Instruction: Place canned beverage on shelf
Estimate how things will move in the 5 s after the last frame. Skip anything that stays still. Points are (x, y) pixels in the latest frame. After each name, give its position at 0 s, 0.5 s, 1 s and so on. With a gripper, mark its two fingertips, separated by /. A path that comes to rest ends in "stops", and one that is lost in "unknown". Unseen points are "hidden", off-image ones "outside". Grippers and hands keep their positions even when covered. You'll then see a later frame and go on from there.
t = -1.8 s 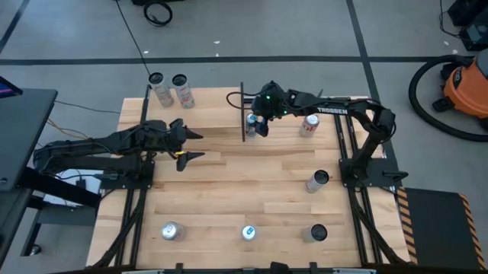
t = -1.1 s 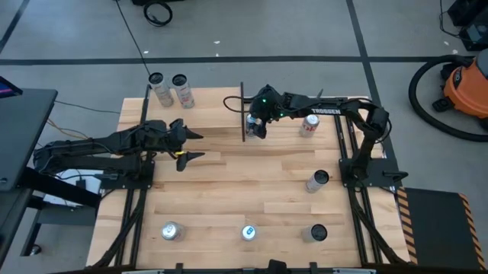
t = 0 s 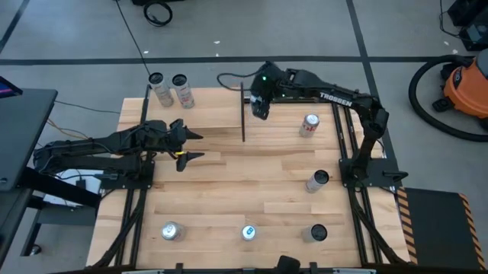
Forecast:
slim blue can: (255, 105) (251, 81) (239, 80) (227, 79) (218, 80) (217, 91) (221, 96) stops
robot's right gripper: (252, 104)/(257, 93) (248, 79)/(254, 67) (231, 65)/(237, 53) (226, 66)/(232, 53) (218, 78)/(223, 66) (215, 91)/(218, 79) (219, 96)/(222, 85) (218, 97)/(221, 86) (216, 97)/(219, 84) (215, 97)/(218, 80) (221, 97)/(225, 80)

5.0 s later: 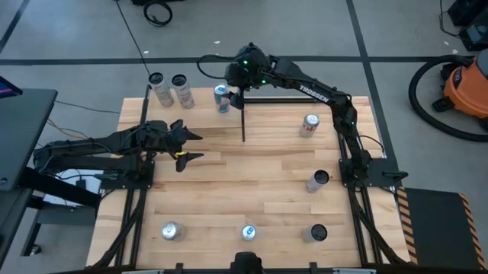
slim blue can: (222, 99) (220, 98) (219, 98) (217, 97) (215, 97) (213, 97) (212, 97) stops
robot's right gripper: (221, 97)/(225, 80) (229, 96)/(232, 84) (226, 95)/(229, 87) (221, 92)/(224, 84) (219, 91)/(221, 83) (220, 91)/(223, 83) (218, 93)/(221, 85) (215, 92)/(218, 84) (214, 92)/(217, 84) (226, 86)/(229, 77) (237, 76)/(241, 67)

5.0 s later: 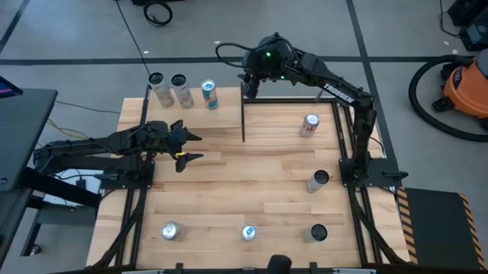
robot's right gripper: (237, 76)/(241, 67) (244, 76)/(249, 64) (271, 91)/(279, 72) (274, 104)/(282, 87) (297, 101)/(309, 86) (308, 115)/(320, 103) (306, 123)/(318, 113) (305, 125)/(318, 115) (305, 128)/(318, 119) (306, 127)/(316, 120) (304, 124)/(314, 117)

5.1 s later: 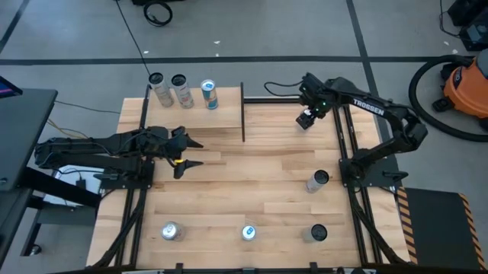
silver can with red lettering: (304, 120) (293, 107) (287, 92) (267, 82) (250, 79) (238, 83) (233, 89) (234, 94) stops
robot's right gripper: (303, 123)/(312, 116) (293, 110)/(302, 102) (287, 96)/(297, 88) (269, 90)/(277, 80) (251, 85)/(259, 73) (243, 89)/(249, 77) (236, 96)/(241, 83) (238, 100)/(243, 87) stops

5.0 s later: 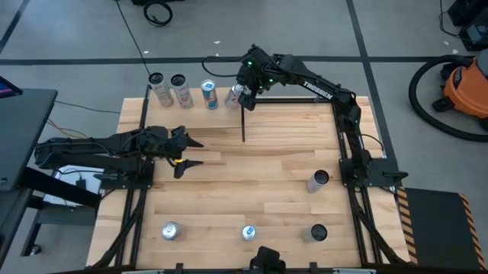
robot's right gripper: (238, 101)/(244, 88) (236, 100)/(242, 86) (237, 97)/(243, 83) (225, 91)/(231, 76) (223, 99)/(228, 84) (226, 96)/(232, 81) (228, 97)/(233, 84) (227, 92)/(234, 81) (227, 88)/(237, 80) (226, 91)/(237, 83) (224, 93)/(234, 85)

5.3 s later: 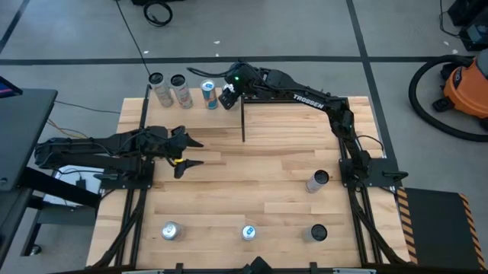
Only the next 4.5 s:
robot's left gripper: (204, 146)/(204, 162) (204, 146)/(204, 162) (204, 146)/(204, 162) (204, 147)/(204, 162) (206, 144)/(206, 160) (208, 141)/(208, 157) (208, 141)/(208, 157) (208, 140)/(208, 157) stops
robot's right gripper: (224, 94)/(234, 85) (223, 96)/(233, 86) (222, 96)/(234, 85) (220, 94)/(230, 81) (231, 94)/(238, 78) (241, 92)/(247, 75) (246, 97)/(251, 80) (247, 105)/(252, 88) stops

